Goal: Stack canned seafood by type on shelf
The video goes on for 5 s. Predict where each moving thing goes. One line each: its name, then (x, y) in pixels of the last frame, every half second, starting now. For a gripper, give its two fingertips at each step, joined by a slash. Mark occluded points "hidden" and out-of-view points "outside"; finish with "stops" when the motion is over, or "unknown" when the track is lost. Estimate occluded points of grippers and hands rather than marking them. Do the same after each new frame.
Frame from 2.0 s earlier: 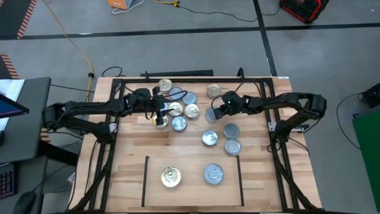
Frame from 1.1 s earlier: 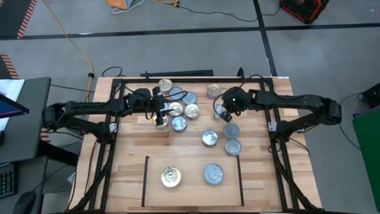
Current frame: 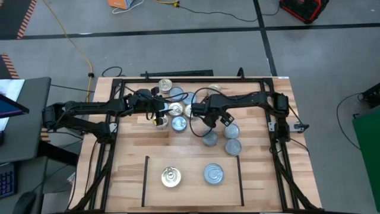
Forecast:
silver can: hidden hidden (207, 113) (203, 123) (197, 143) (193, 159) (194, 167) (194, 169) stops
robot's left gripper: (171, 102)/(172, 109) (169, 100)/(170, 106) (166, 103)/(166, 110) (165, 107)/(165, 114) (159, 108)/(159, 115) (158, 111)/(157, 119) (153, 109)/(152, 116) stops
robot's right gripper: (224, 115)/(215, 107) (221, 116)/(217, 113) (213, 115)/(211, 111) (200, 120)/(201, 118) (195, 145)/(194, 143) (190, 157)/(191, 155) (193, 164)/(194, 162) (190, 168)/(192, 164) (189, 162)/(191, 158) (191, 158)/(194, 152) (191, 170)/(193, 164)

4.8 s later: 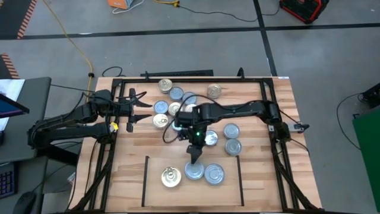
gold pull-tab can: (214, 91) (214, 91) (214, 91) (214, 91) (214, 91) (212, 94) (209, 99) (208, 100) (210, 100) (211, 100) hidden
robot's left gripper: (152, 107)/(152, 115) (152, 107)/(152, 115) (159, 107)/(159, 114) (160, 103)/(161, 109) (161, 99)/(163, 105) stops
robot's right gripper: (193, 165)/(196, 159) (191, 162)/(193, 155) (200, 117)/(204, 109) (213, 99)/(218, 95) (218, 90)/(223, 88) (217, 99)/(220, 97) (214, 106)/(216, 103) (207, 111)/(211, 99) (209, 105)/(210, 92) (209, 106)/(208, 94) (211, 107)/(210, 95)

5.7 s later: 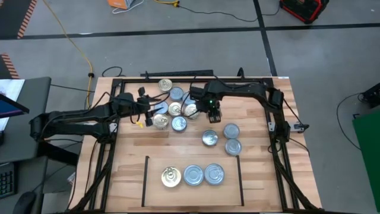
gold pull-tab can: hidden (190, 129) (177, 156) (171, 165) (171, 169) (171, 173) (171, 176) (171, 178) (172, 178) (173, 175) (175, 172)
robot's left gripper: (162, 101)/(163, 107) (157, 107)/(158, 115) (151, 104)/(152, 112) (152, 105)/(153, 113) (152, 105)/(153, 113) (153, 106)/(154, 113) stops
robot's right gripper: (213, 116)/(213, 109) (184, 130)/(185, 126) (175, 158)/(174, 153) (171, 168)/(172, 164) (171, 177)/(171, 172) (170, 173)/(172, 169) (169, 178)/(171, 172) (169, 180)/(172, 174) (172, 179)/(178, 174) (173, 178)/(179, 172) (177, 174)/(182, 168)

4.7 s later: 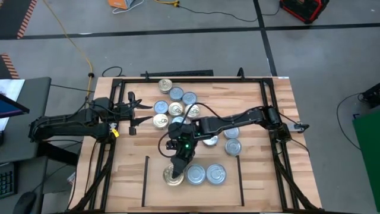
robot's right gripper: (174, 177)/(180, 172) (176, 172)/(182, 165) (178, 171)/(184, 164) (179, 170)/(186, 163) (177, 172)/(184, 164) (177, 170)/(183, 161) (175, 178)/(179, 169) (181, 148)/(184, 136) (199, 136)/(202, 124) (207, 130)/(212, 121) (216, 139)/(219, 129)

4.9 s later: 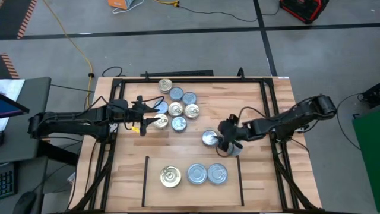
silver can: hidden (232, 131) (232, 131) (231, 131) (231, 131) (231, 131) (230, 122) (231, 115) (234, 109) stops
robot's left gripper: (159, 111)/(160, 117) (159, 108)/(161, 114) (159, 107)/(161, 112) (163, 107)/(165, 112) (162, 106)/(164, 112) (162, 104)/(164, 110) (162, 105)/(164, 111) stops
robot's right gripper: (215, 137)/(219, 127) (221, 148)/(224, 137) (230, 136)/(234, 126) (234, 125)/(241, 118) (236, 123)/(244, 116) (230, 117)/(237, 110) (231, 132)/(233, 122) (228, 105)/(234, 96) (230, 109)/(237, 102) (243, 104)/(252, 100) (246, 108)/(255, 104)

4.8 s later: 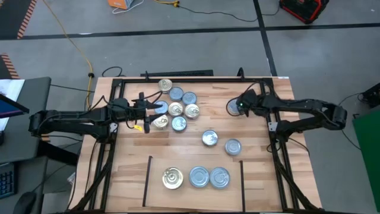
silver can: (235, 107) (234, 108) (235, 107) (235, 106) (221, 95) (216, 93) (216, 93) (216, 104) (214, 108) (212, 107) (209, 108)
robot's right gripper: (248, 102)/(257, 98) (237, 110)/(245, 105) (233, 111)/(240, 106) (236, 113)/(244, 109) (220, 104)/(227, 99) (218, 98)/(226, 92) (219, 101)/(226, 95) (222, 104)/(229, 98) (220, 106)/(227, 99) (212, 110)/(218, 102) (210, 110)/(212, 105)

